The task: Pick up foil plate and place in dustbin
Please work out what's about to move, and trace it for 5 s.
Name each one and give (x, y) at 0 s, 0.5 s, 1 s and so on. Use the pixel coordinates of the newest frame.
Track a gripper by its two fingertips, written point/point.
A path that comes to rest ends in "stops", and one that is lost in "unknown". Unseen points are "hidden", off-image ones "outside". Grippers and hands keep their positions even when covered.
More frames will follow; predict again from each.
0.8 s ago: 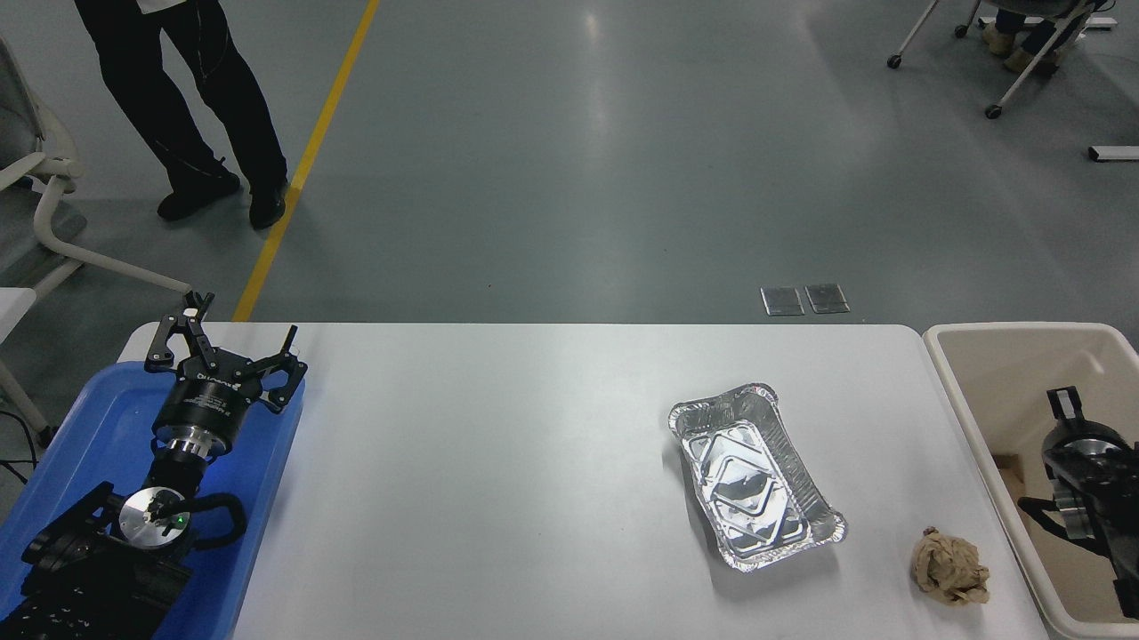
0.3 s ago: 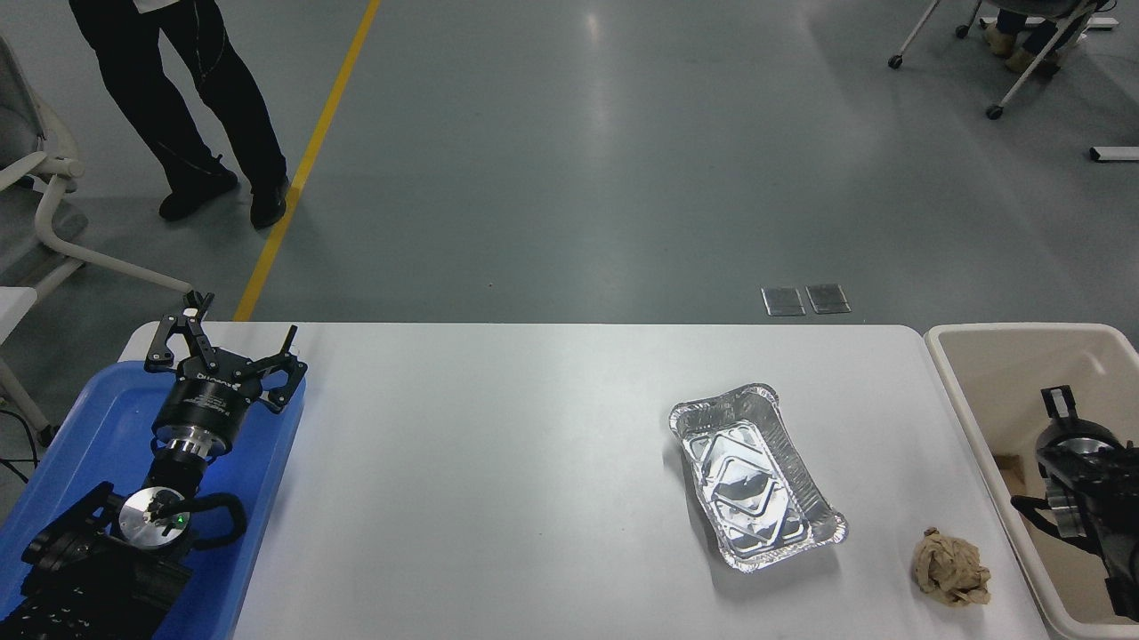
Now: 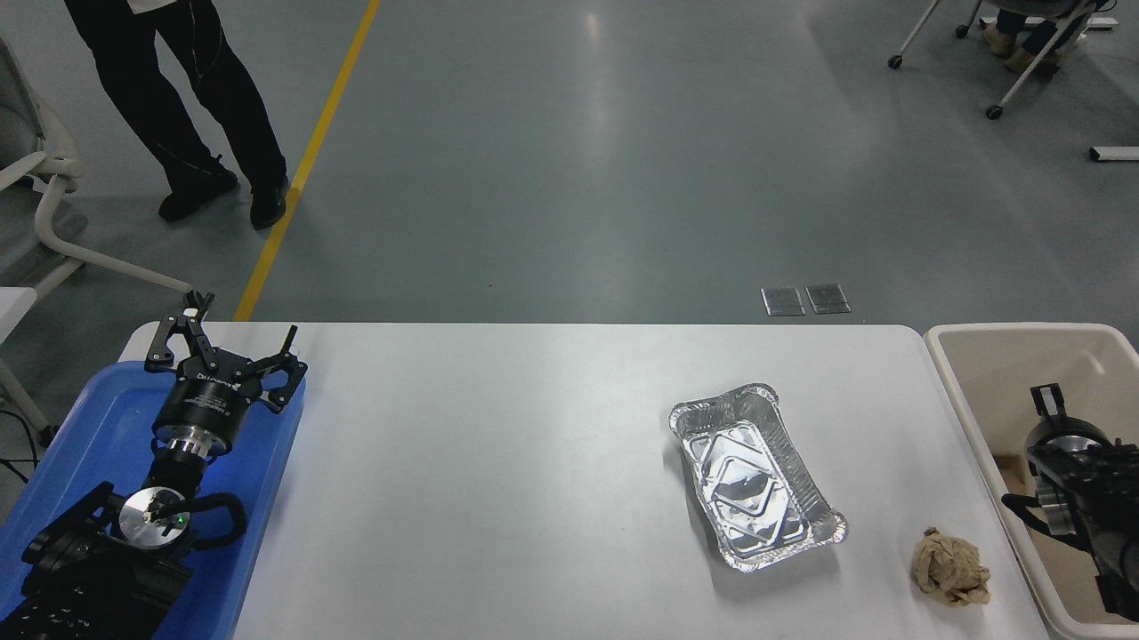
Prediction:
robot's right gripper: (1059, 421)/(1059, 421) (1054, 422)/(1054, 422) (1009, 355)/(1045, 404) (911, 344)/(980, 385) (821, 335)/(905, 348) (736, 355)/(831, 365) (724, 396)/(830, 402) (745, 377)/(833, 391) (757, 418)/(827, 423) (762, 473)/(822, 469) (795, 481)/(795, 481)

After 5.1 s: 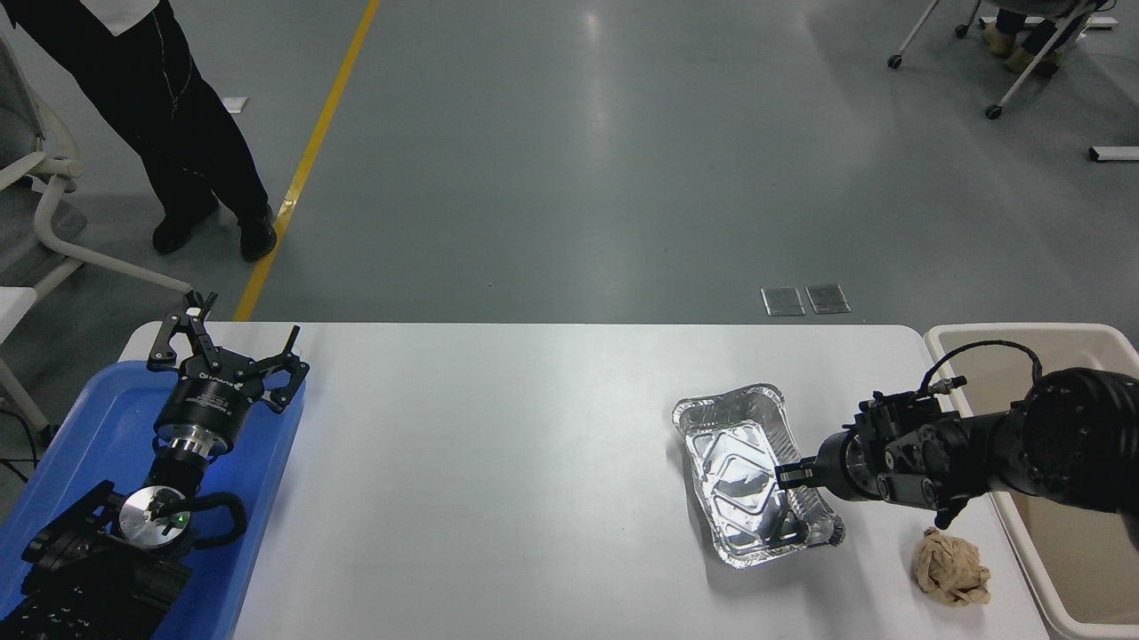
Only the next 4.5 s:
aluminium foil tray: (756, 475) (780, 454) (820, 397) (846, 362) (860, 355) (920, 356) (1021, 375) (1090, 428) (1020, 532) (1016, 526)
robot's right gripper: (796, 474)/(796, 474) (815, 457)/(815, 457) (870, 410)/(870, 410) (894, 344)/(894, 344) (901, 364)/(901, 364) (949, 374)/(949, 374) (1058, 407)/(1058, 407) (1124, 439)/outside outside (1065, 319)/(1099, 379)

